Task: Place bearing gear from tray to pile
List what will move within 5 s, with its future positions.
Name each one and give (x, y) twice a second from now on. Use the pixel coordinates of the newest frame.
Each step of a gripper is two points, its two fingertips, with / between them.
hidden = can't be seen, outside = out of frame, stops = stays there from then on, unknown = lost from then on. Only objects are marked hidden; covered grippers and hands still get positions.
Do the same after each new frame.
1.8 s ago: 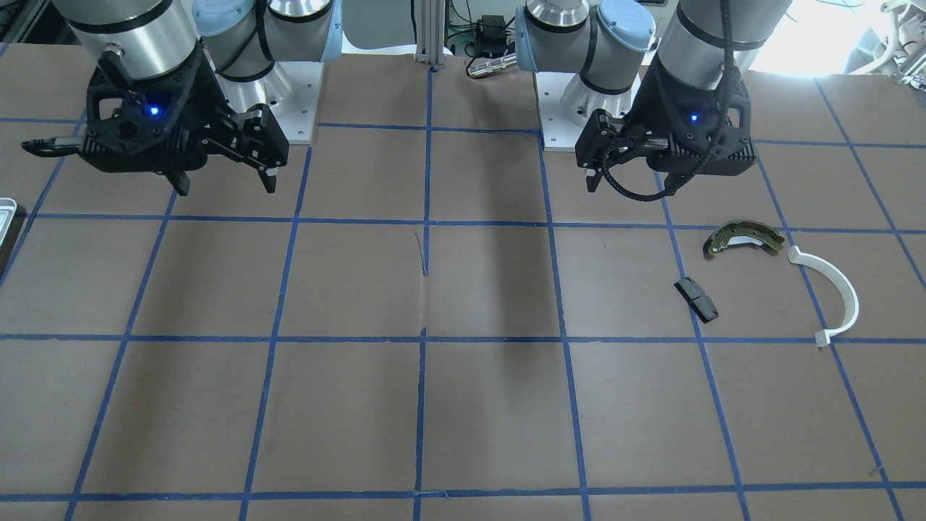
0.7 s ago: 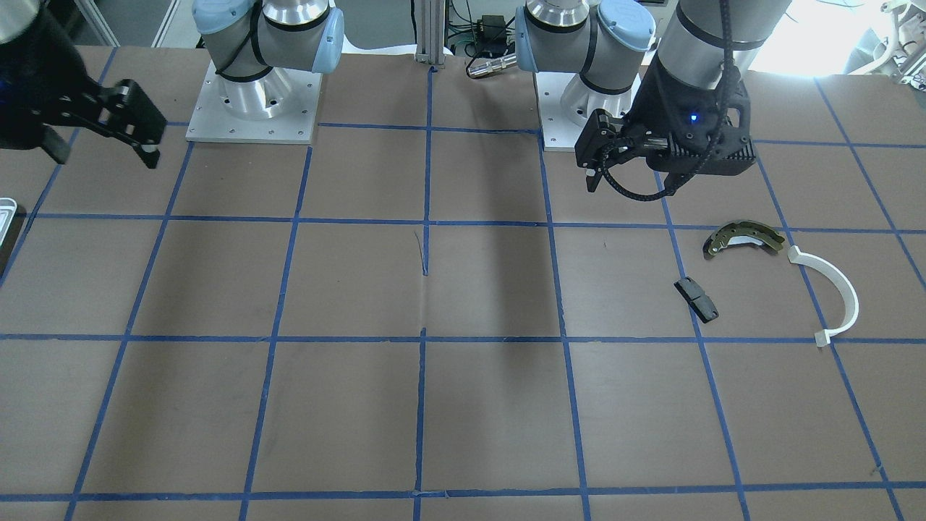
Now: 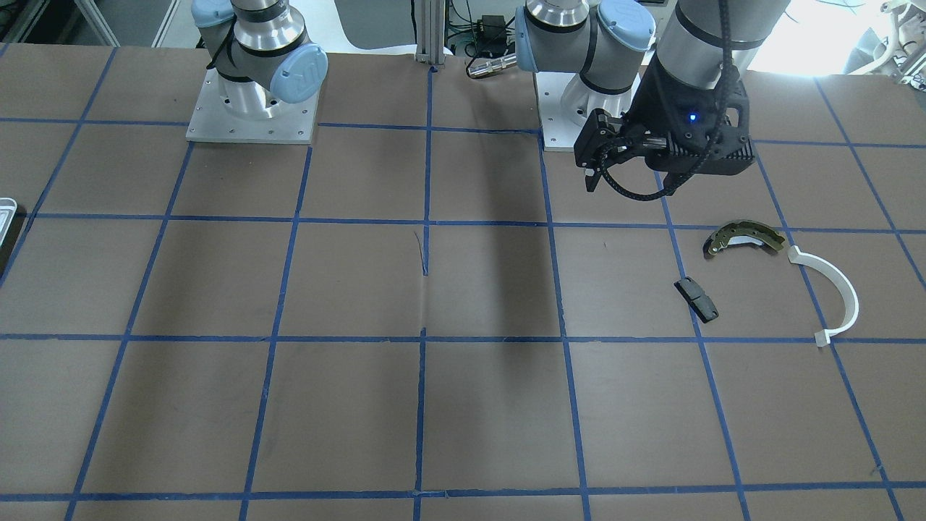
robot's right gripper: outside outside outside outside outside outside outside (24, 218)/(8, 227) (196, 233)/(179, 239) (366, 290)/(351, 291) (429, 313)/(415, 312)

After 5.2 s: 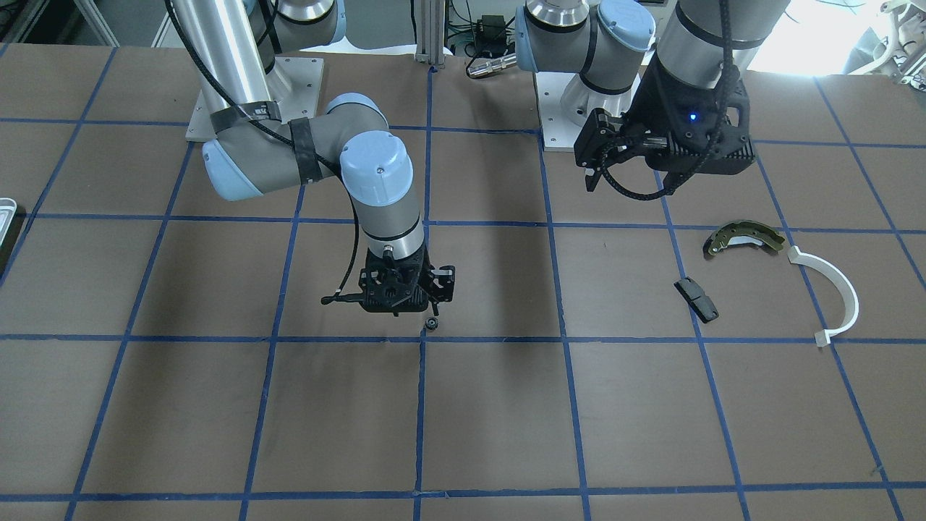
robot's left gripper: (661, 191)/(590, 188) (630, 207)/(561, 205) (510, 271)/(447, 273) (448, 302)/(393, 303) (446, 316)/(396, 316) (447, 318)/(402, 319) (445, 325)/(422, 325) (469, 333)/(456, 334) (596, 329)/(582, 328) (732, 320)/(718, 318) (757, 311)/(743, 309)
robot's right gripper: (432, 312)/(401, 312) (328, 274)/(264, 281) (125, 226)/(46, 232) outside outside outside outside outside outside outside (9, 199)/outside

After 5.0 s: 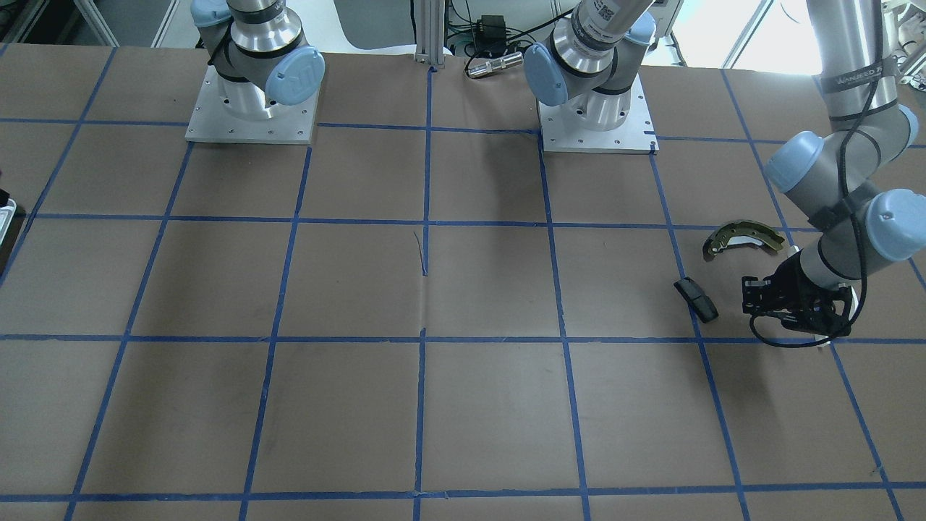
robot's left gripper: (758, 312)/(744, 310) (780, 311)/(738, 303) (792, 318)/(735, 303) (736, 327)/(678, 314) (677, 322)/(618, 314) (554, 316)/(497, 315) (483, 320)/(430, 313) (470, 330)/(422, 321) (457, 330)/(438, 327) (471, 330)/(463, 329) (613, 333)/(605, 332)
robot's right gripper: (2, 200)/outside (180, 211)/(165, 209) (372, 281)/(358, 277) (445, 316)/(430, 311) (412, 308)/(356, 297) (303, 228)/(233, 220) (275, 159)/(200, 158) stops

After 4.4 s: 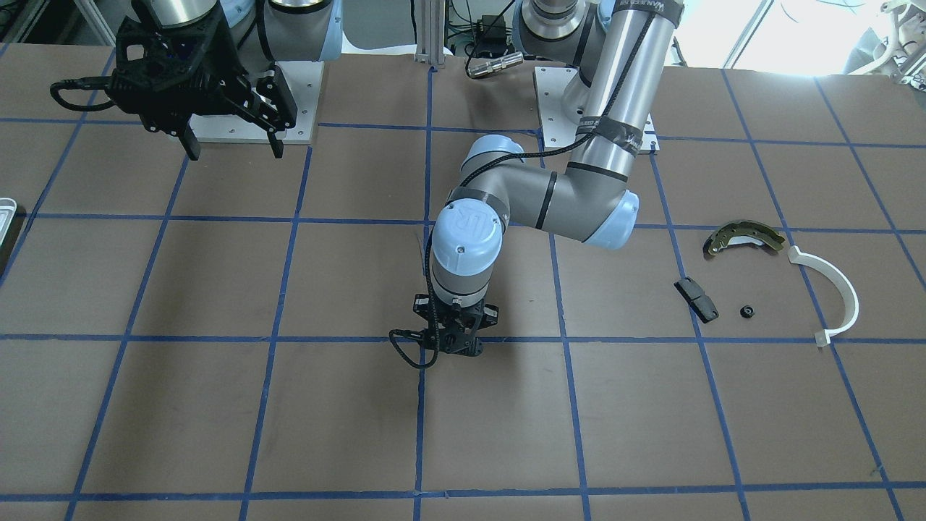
robot's left gripper: (463, 330)/(455, 329) (583, 333)/(574, 333) (757, 323)/(748, 322) (790, 312)/(783, 311) (785, 312)/(771, 310) (802, 306)/(759, 301) (768, 297)/(707, 288) (671, 239)/(602, 232) (657, 174)/(587, 171) (674, 168)/(605, 168) (662, 171)/(592, 169)

